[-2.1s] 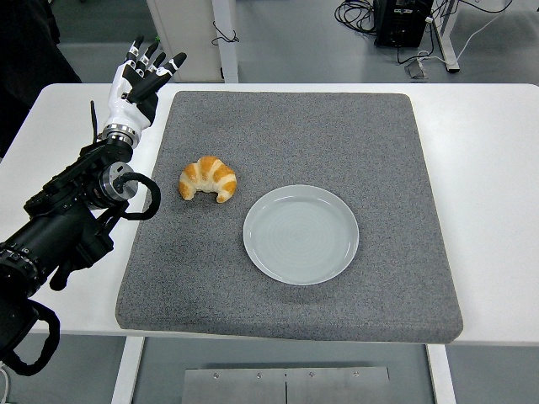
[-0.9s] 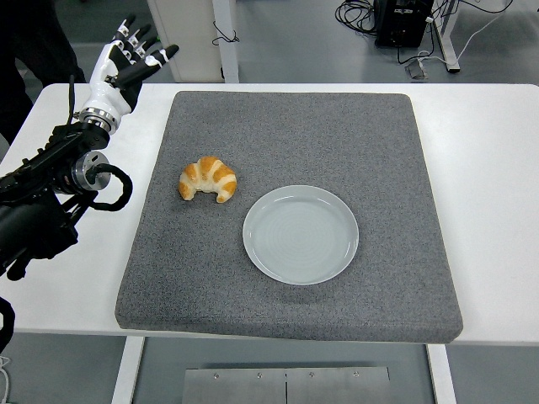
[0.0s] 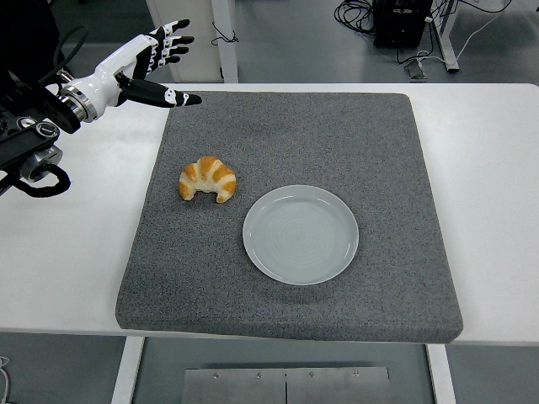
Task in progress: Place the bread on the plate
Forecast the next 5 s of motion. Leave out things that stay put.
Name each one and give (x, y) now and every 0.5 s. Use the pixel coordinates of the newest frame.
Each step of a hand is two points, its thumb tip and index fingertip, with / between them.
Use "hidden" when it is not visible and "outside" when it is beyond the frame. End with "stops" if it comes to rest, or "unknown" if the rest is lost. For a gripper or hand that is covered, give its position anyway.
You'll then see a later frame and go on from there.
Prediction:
croissant: (208, 177) (208, 177) (208, 177) (208, 177) (208, 177) (208, 177) (208, 177) (209, 177) (212, 172) (211, 139) (200, 89)
black and white robot hand: (201, 100)/(189, 22) (199, 139)/(207, 59) (190, 171)/(212, 93) (196, 187)/(220, 112) (201, 198)/(225, 125) (200, 202)/(222, 131) (204, 201)/(224, 132) (205, 193)/(224, 145) (210, 187)/(228, 153) (209, 155)/(225, 120) (199, 107)/(216, 68)

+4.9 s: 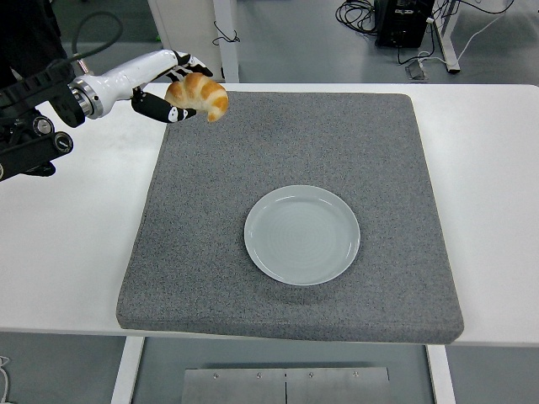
croissant: (197, 95) (215, 63) (281, 75) (329, 103) (343, 144) (322, 194) (309, 211) (299, 220) (293, 224) stops
black and white robot hand: (196, 112)/(212, 74) (213, 81)/(233, 40) (277, 94)/(303, 51) (322, 122)/(354, 79) (335, 160)/(373, 119) (314, 207)/(351, 174) (301, 223)/(338, 193) (292, 231)/(328, 202) (286, 235)/(322, 205) (287, 238)/(324, 203) (280, 246)/(332, 185)

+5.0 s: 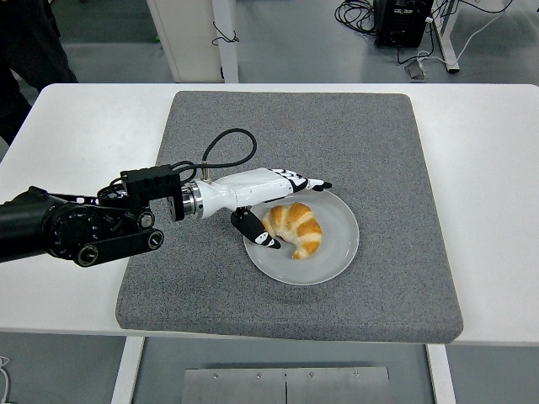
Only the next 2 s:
black and white robot hand: (280, 246)/(332, 185) (302, 206)/(340, 126) (277, 111)/(269, 21) (215, 69)/(172, 6) (197, 72)/(149, 40)

